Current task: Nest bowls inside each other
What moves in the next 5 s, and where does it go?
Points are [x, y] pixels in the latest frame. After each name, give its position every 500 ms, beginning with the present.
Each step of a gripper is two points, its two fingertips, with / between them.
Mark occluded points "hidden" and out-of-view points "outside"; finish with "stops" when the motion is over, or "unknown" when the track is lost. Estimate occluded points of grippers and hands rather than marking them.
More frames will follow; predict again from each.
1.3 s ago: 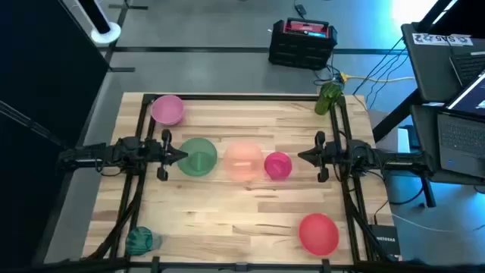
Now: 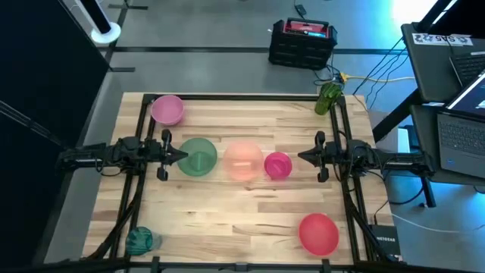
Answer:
robot's left gripper: [188, 155]/[188, 155] [188, 155]/[188, 155] [188, 155]/[188, 155] [188, 155]/[188, 155] [188, 150]/[188, 151] [191, 131]/[193, 136] [207, 131]/[206, 137] [211, 138]/[208, 142] [208, 140]/[206, 145] [213, 136]/[211, 141] [210, 136]/[208, 140]

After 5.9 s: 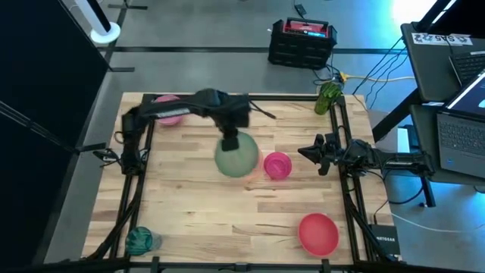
red bowl: [318, 234] [318, 234] [318, 234] [318, 234] [318, 234] [318, 234] [318, 234] [317, 238] [271, 175] [248, 160] [245, 161]
robot's left gripper: [236, 135]/[236, 135] [241, 143]/[241, 143] [236, 142]/[236, 146] [235, 143]/[235, 150] [232, 131]/[231, 138] [231, 128]/[229, 135] [231, 128]/[229, 135] [231, 127]/[229, 135] [226, 120]/[224, 129] [202, 89]/[204, 97] [201, 87]/[202, 96]
robot's right gripper: [298, 151]/[298, 151] [298, 151]/[298, 151] [299, 153]/[299, 152] [328, 181]/[326, 176] [317, 210]/[317, 204] [317, 219]/[317, 213] [318, 218]/[318, 213] [317, 221]/[317, 220] [269, 161]/[269, 161] [249, 146]/[249, 146] [246, 151]/[247, 148]

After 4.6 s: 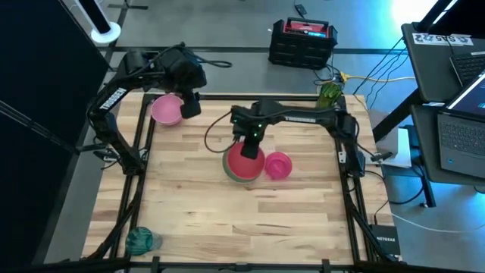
robot's left gripper: [201, 87]/[203, 96] [200, 89]/[202, 97] [191, 102]/[195, 108] [173, 109]/[179, 112] [178, 113]/[183, 116] [178, 113]/[183, 116] [179, 114]/[185, 117] [181, 114]/[187, 117] [179, 117]/[185, 120] [177, 115]/[181, 118] [176, 114]/[180, 117]
robot's right gripper: [249, 148]/[249, 148] [249, 149]/[249, 145] [280, 138]/[282, 128] [317, 132]/[322, 124] stops

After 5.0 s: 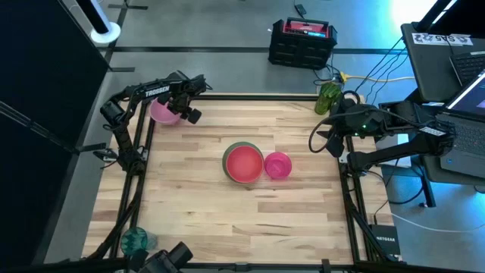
light pink bowl: [166, 110] [166, 110] [170, 107] [195, 112] [230, 137] [242, 153] [241, 155] stops
robot's left gripper: [176, 114]/[180, 117] [177, 115]/[179, 116] [179, 114]/[179, 114] [205, 114]/[205, 114] [226, 158]/[226, 158] [229, 166]/[229, 166] [234, 171]/[234, 171] [235, 165]/[235, 171] [223, 153]/[225, 164] [219, 153]/[221, 164] [219, 152]/[221, 164]
robot's right gripper: [317, 132]/[321, 124] [317, 132]/[321, 124] [317, 132]/[321, 124] [314, 134]/[318, 126] [308, 143]/[314, 136] [311, 142]/[316, 135] [313, 141]/[318, 133] [306, 146]/[310, 138] [283, 158]/[286, 149] [280, 156]/[283, 147] [281, 157]/[282, 156]

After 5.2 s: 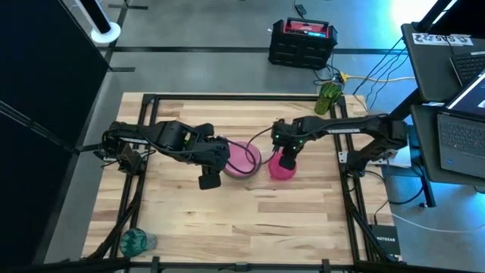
small magenta bowl: [282, 166] [253, 146] [242, 156] [241, 160] stops
translucent teal cup: [138, 242] [138, 242] [138, 242] [138, 242] [138, 242] hidden hidden hidden hidden [197, 154] [198, 149]
robot's left gripper: [219, 152]/[221, 164] [219, 153]/[220, 164] [219, 153]/[220, 164] [216, 165]/[217, 177] [189, 208]/[189, 221] [152, 232]/[161, 240] [143, 242]/[154, 246] [146, 244]/[157, 248] [155, 242]/[156, 242] [205, 190]/[205, 190] [206, 156]/[206, 156]
robot's right gripper: [285, 155]/[285, 155] [262, 142]/[262, 142] [244, 146]/[244, 146] [248, 148]/[249, 143] [264, 138]/[264, 127] [271, 128]/[272, 117] [271, 127]/[272, 116] [271, 127]/[272, 116] [273, 127]/[274, 116] [308, 141]/[309, 132] [325, 156]/[327, 148]

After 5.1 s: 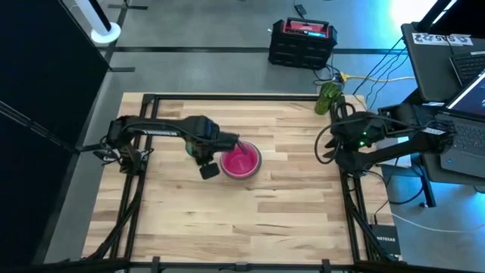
olive green cup: [327, 99] [327, 99] [327, 99] [327, 99] [327, 99] [327, 99] [327, 99] [327, 99] [308, 87] [249, 114] [214, 133]
robot's left gripper: [203, 160]/[203, 160] [203, 164]/[203, 164] [207, 165]/[207, 165] [202, 158]/[204, 163] [202, 134]/[204, 141] [191, 115]/[193, 122] [188, 110]/[190, 117] [188, 110]/[190, 117] [188, 110]/[190, 117] [180, 109]/[183, 115] [158, 107]/[161, 113]
robot's right gripper: [323, 156]/[325, 148] [320, 154]/[322, 145] [319, 152]/[321, 144] [311, 151]/[312, 142] [292, 105]/[298, 98] [312, 92]/[319, 87] [317, 96]/[324, 92] [316, 105]/[319, 103] [305, 95]/[305, 95] [249, 116]/[249, 116] [218, 142]/[218, 142]

